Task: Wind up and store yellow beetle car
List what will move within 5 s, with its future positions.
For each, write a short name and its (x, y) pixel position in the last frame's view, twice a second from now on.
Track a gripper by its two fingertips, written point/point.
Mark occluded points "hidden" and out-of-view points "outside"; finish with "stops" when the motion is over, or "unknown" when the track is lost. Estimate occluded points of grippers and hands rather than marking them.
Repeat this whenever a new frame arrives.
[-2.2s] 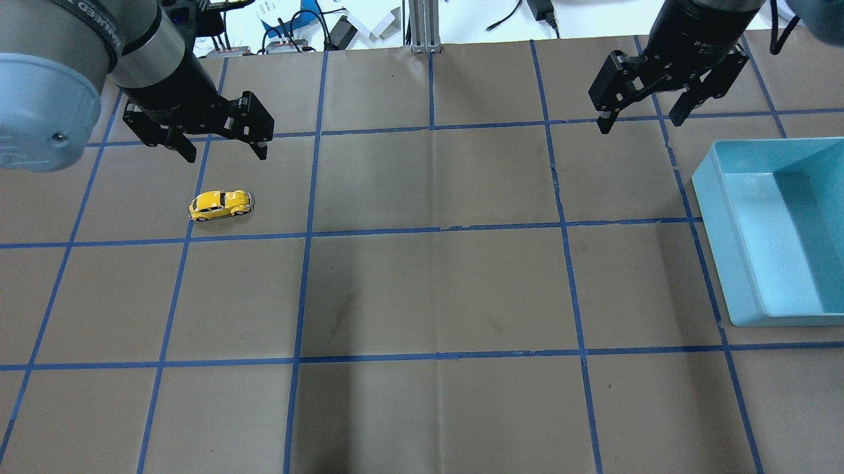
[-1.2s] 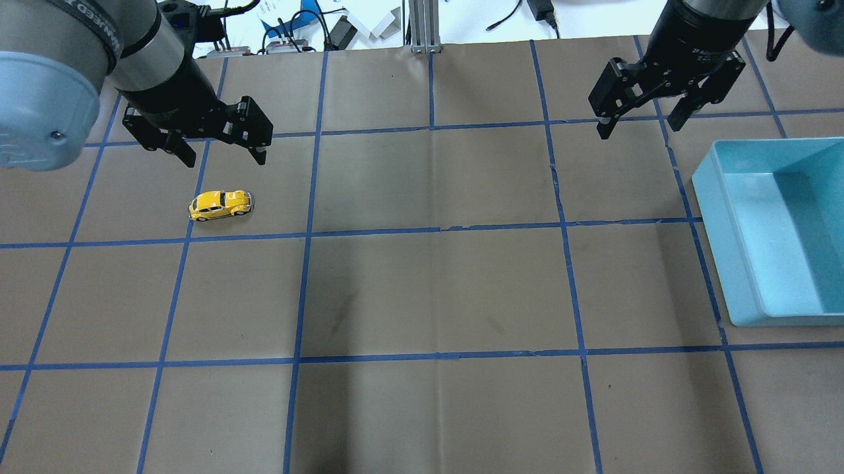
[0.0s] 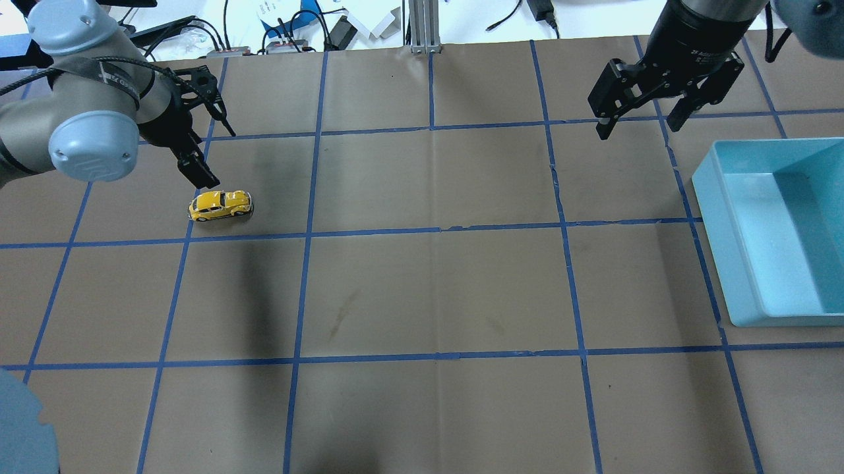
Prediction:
yellow beetle toy car: (220, 205) (220, 205) (221, 205) (221, 205) (222, 204) (245, 201) (271, 198) (281, 197) stops
robot's left gripper: (194, 147)/(213, 184) (206, 169)/(208, 210) (214, 185)/(213, 224) (215, 188)/(214, 223) (216, 195)/(215, 216) (227, 185)/(225, 205) (269, 180)/(266, 201) (280, 190)/(275, 209) stops

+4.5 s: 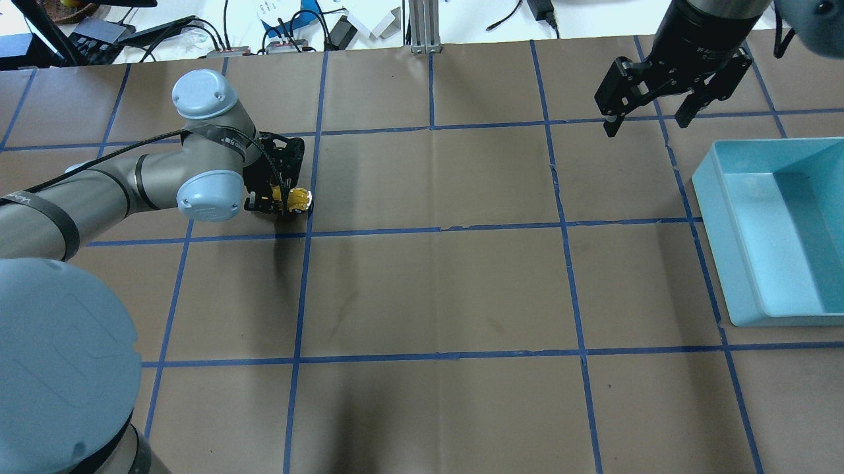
robot's left gripper: (278, 191)/(274, 210) (278, 190)/(273, 209) (277, 189)/(272, 209) (274, 190)/(270, 210) (273, 190)/(269, 210) (272, 190)/(268, 209) (270, 189)/(266, 209) (269, 189)/(265, 209) (268, 189)/(264, 209) (265, 189)/(261, 209) (261, 190)/(257, 209)

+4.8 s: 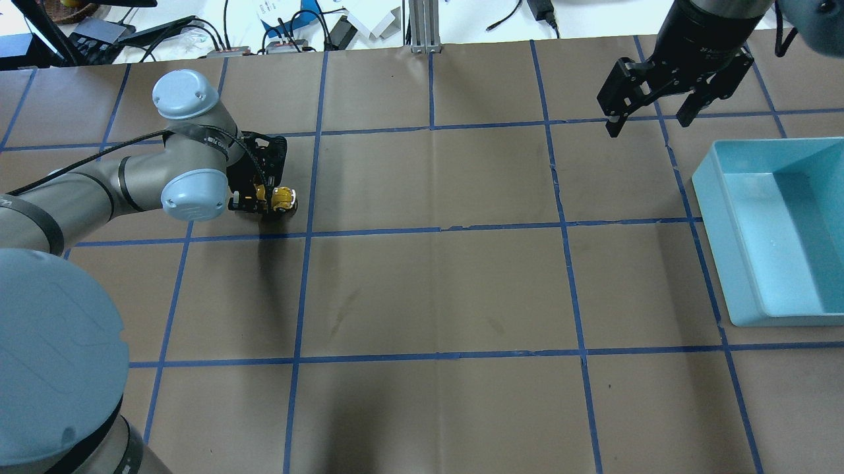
yellow beetle toy car: (265, 200) (263, 200) (261, 200) (260, 200) (259, 199) (259, 199) (257, 199) (254, 200) (252, 200) (248, 200) (245, 200)
robot's left gripper: (262, 190)/(258, 209) (260, 190)/(256, 209) (257, 191)/(254, 210) (256, 191)/(253, 210) (255, 189)/(252, 208) (255, 188)/(251, 207) (255, 188)/(251, 208) (252, 189)/(248, 208) (249, 189)/(245, 209) (246, 190)/(243, 210) (240, 191)/(237, 210)

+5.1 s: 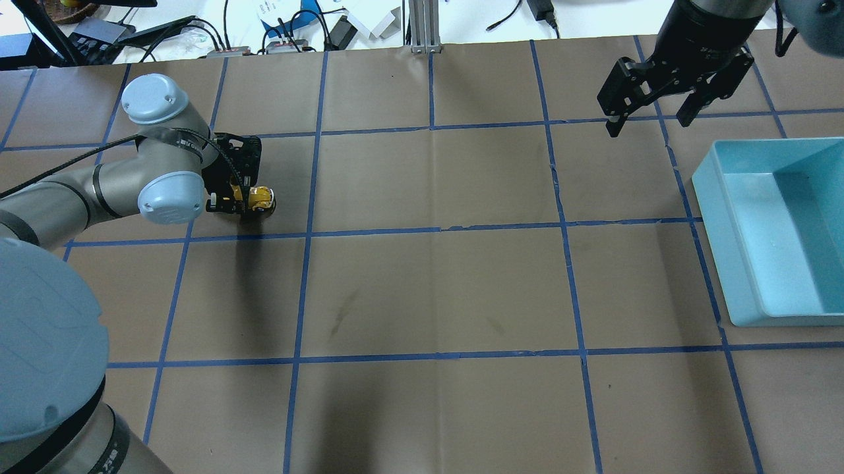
yellow beetle toy car: (244, 200) (242, 200) (239, 200) (237, 200) (235, 200) (233, 200) (230, 200) stops
robot's left gripper: (240, 191)/(237, 210) (238, 190)/(235, 209) (234, 190)/(231, 209) (232, 189)/(230, 209) (231, 190)/(229, 209) (229, 190)/(227, 210) (227, 190)/(224, 210) (224, 191)/(221, 210) stops

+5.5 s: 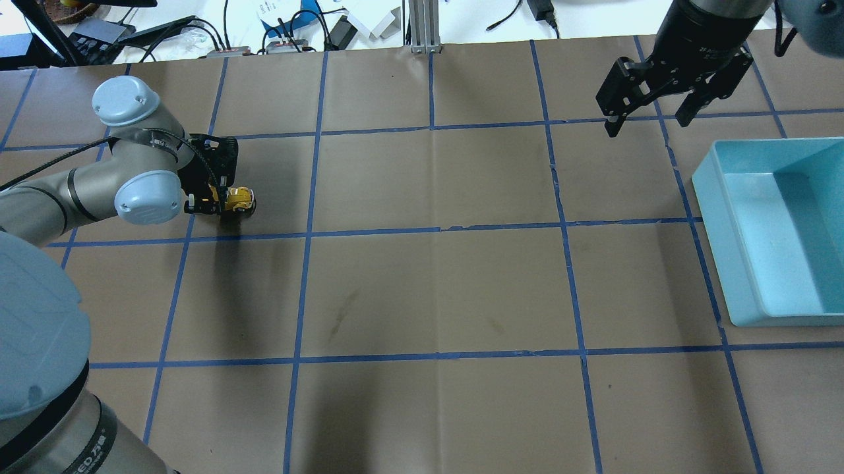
yellow beetle toy car: (224, 200) (222, 200) (215, 201) (214, 201) (214, 201) (214, 201) (213, 202) (210, 203) (204, 204) stops
robot's left gripper: (219, 191)/(217, 211) (218, 191)/(216, 211) (212, 193)/(209, 212) (210, 192)/(207, 212) (210, 192)/(207, 211) (210, 192)/(207, 211) (210, 192)/(207, 211) (207, 192)/(203, 212) (199, 194)/(196, 213) stops

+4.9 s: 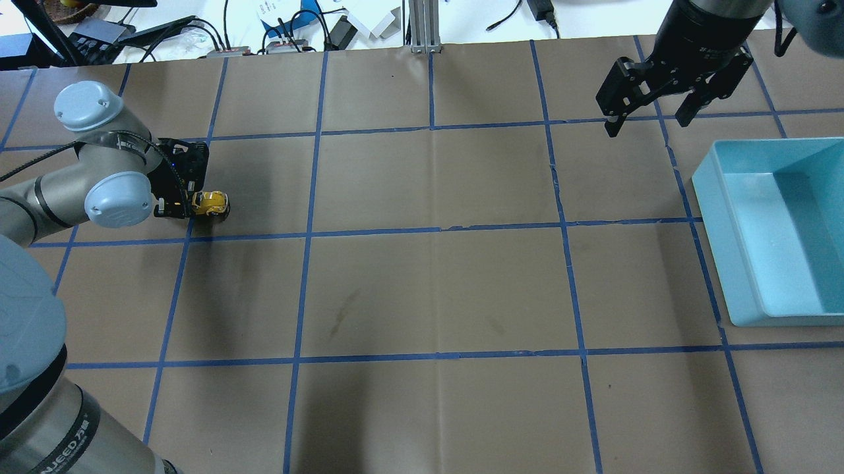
yellow beetle toy car: (198, 204) (202, 204) (213, 203) (238, 201) (279, 198) (328, 195) (362, 191) (387, 189) (411, 187) stops
robot's left gripper: (194, 195)/(191, 214) (191, 182)/(186, 217) (197, 144)/(198, 185) (203, 119)/(229, 158) (204, 112)/(261, 128) (181, 92)/(247, 85) (186, 102)/(250, 92) stops
robot's right gripper: (612, 131)/(678, 122) (612, 131)/(678, 122) (612, 131)/(678, 122) (613, 132)/(679, 122) (617, 132)/(683, 122) (619, 132)/(686, 122) (620, 132)/(686, 122) (621, 131)/(687, 121) (621, 132)/(687, 121) (616, 132)/(682, 122) (574, 117)/(632, 97)

